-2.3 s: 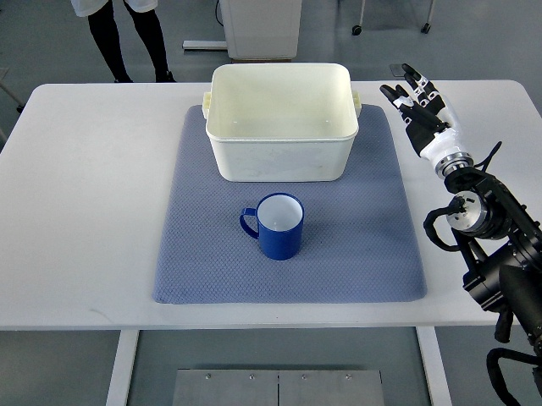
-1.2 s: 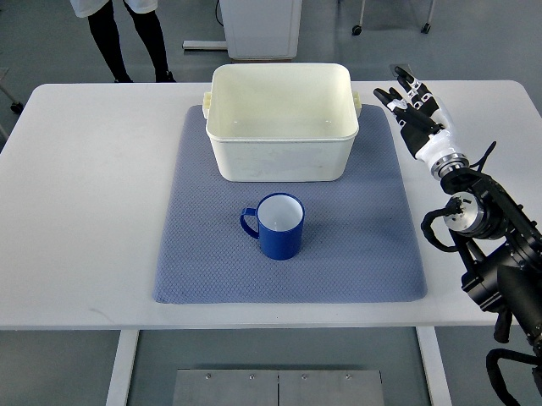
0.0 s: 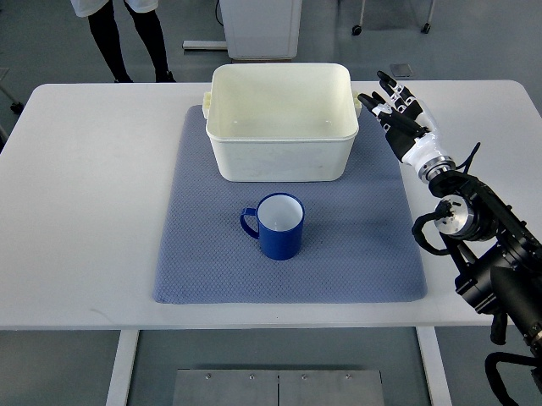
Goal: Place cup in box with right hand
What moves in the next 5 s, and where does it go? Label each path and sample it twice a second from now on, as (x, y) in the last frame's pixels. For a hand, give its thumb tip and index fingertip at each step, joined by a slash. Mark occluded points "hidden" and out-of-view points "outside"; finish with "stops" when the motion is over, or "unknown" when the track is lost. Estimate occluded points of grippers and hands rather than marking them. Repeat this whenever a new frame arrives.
right robot hand: (360, 96)/(379, 73) (356, 71)/(376, 46) (338, 76)/(352, 40) (311, 101)/(313, 50) (283, 126)/(275, 59) (270, 170)/(257, 105) (264, 194)/(247, 130) (268, 212)/(250, 150) (271, 220)/(254, 161) (274, 229)/(258, 172) (276, 235)/(262, 181)

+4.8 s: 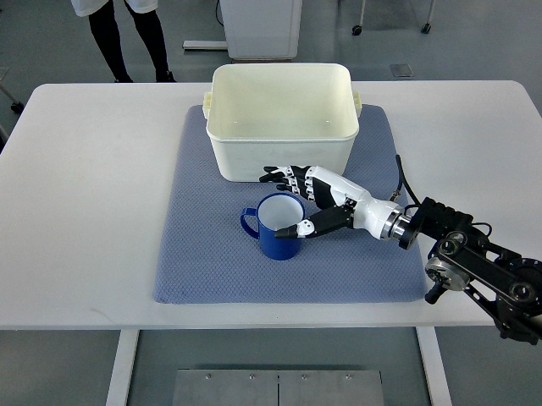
blue mug: (279, 226) (278, 225) (276, 225) (275, 224) (314, 181) (352, 137) (347, 66) (326, 28) (315, 44) (306, 66) (299, 81)
right robot hand: (276, 234)/(261, 178) (276, 236)/(264, 184) (276, 238)/(267, 190) (275, 240)/(270, 195) (314, 199)/(312, 150) (353, 159)/(353, 105) (346, 88)/(353, 27) (321, 46)/(334, 1) (308, 55)/(323, 14) (297, 74)/(313, 36) (290, 91)/(306, 53)

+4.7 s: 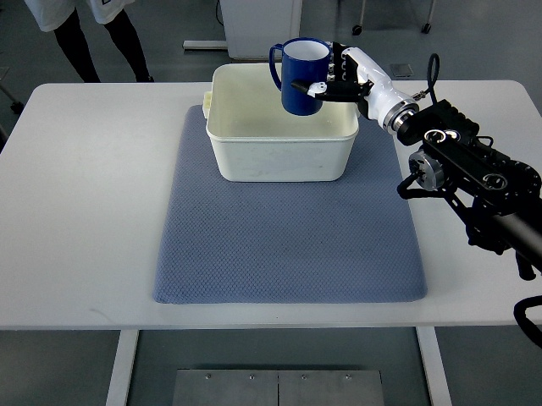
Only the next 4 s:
blue mug: (302, 76) (298, 85) (292, 100) (285, 134) stops
right robot hand: (293, 84)/(310, 47) (289, 96)/(304, 56) (284, 106)/(298, 63) (279, 108)/(289, 58) (316, 82)/(329, 33) (368, 55)/(386, 17) (393, 56)/(414, 27) (410, 65)/(432, 41) (420, 70)/(443, 50)

